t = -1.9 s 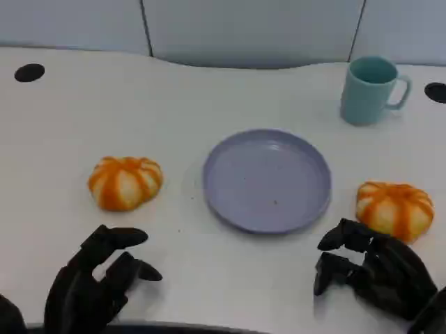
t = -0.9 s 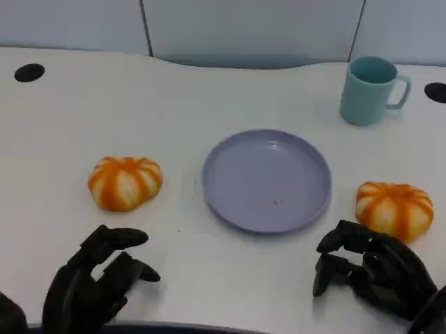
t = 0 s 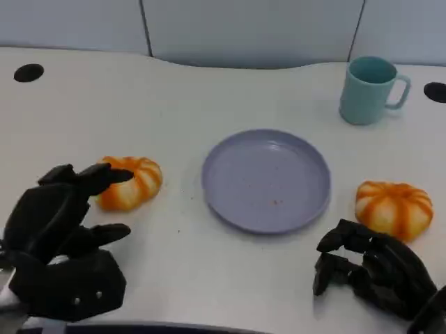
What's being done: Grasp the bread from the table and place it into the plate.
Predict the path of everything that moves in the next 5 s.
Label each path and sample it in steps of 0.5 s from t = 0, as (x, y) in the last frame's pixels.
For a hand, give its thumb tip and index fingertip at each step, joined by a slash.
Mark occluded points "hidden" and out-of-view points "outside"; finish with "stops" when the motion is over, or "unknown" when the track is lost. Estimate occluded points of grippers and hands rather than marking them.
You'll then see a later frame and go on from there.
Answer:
orange striped bread: (125, 183) (125, 183) (125, 183) (125, 183) (125, 183) (125, 186) (125, 189) (135, 176) (151, 151) (184, 138) (250, 147)
left robot hand: (129, 230)/(132, 175) (114, 207)/(115, 142) (117, 203)/(123, 145) (126, 208)/(129, 156) (139, 219)/(135, 171) (130, 216)/(132, 174) (121, 213)/(129, 177) (124, 199)/(137, 163) (136, 178)/(152, 139) (166, 166)/(185, 125) (229, 175)/(248, 133)
right robot hand: (316, 293)/(318, 249) (317, 293)/(318, 249) (317, 292)/(320, 249) (318, 293)/(321, 251) (318, 296)/(322, 254) (318, 299)/(322, 256) (318, 301)/(322, 258) (318, 300)/(321, 256) (316, 296)/(320, 252) (315, 294)/(319, 250) (313, 295)/(315, 251)

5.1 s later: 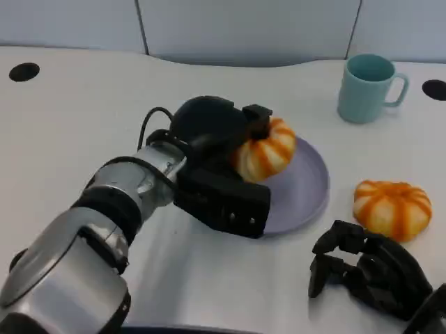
orange striped bread: (263, 150) (280, 159) (268, 158) (268, 139) (256, 154) (270, 163) stops
left robot hand: (242, 177)/(261, 135) (257, 184)/(277, 144) (246, 185)/(270, 150) (243, 173)/(275, 140) (245, 177)/(263, 152) (250, 181)/(263, 152) (251, 170)/(266, 135) (217, 178)/(229, 137) (184, 187)/(191, 140) (149, 207)/(154, 161) (121, 241)/(126, 207)

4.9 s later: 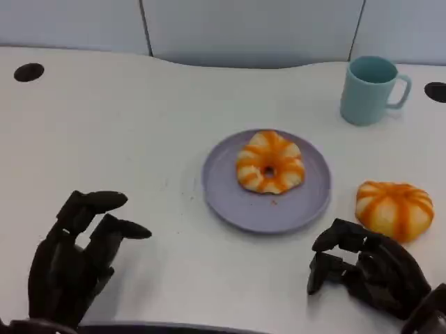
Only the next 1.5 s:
left robot hand: (121, 237)/(125, 200) (125, 256)/(129, 232) (132, 262)/(133, 241) (133, 256)/(131, 237)

